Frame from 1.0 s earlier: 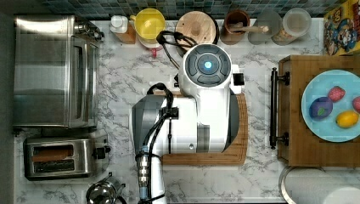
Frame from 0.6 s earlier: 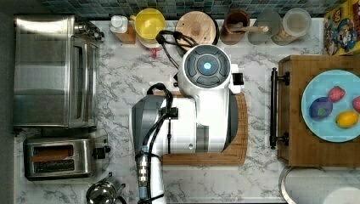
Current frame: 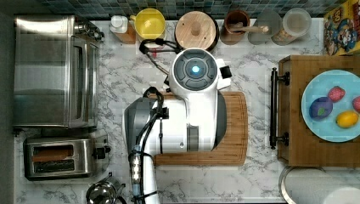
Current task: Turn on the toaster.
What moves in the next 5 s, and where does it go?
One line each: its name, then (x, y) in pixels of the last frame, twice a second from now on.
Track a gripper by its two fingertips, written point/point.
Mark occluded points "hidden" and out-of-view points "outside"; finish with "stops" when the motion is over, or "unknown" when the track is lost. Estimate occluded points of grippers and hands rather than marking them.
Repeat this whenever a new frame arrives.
gripper: (189, 95)/(184, 92) (167, 105)/(162, 104) (137, 128)/(131, 128) (123, 142)/(117, 143) (112, 148)/(106, 149) (102, 153)/(97, 155) (101, 148)/(96, 149) (109, 146)/(104, 147) (109, 147)/(104, 148) (113, 145)/(108, 146) (121, 145)/(117, 145)

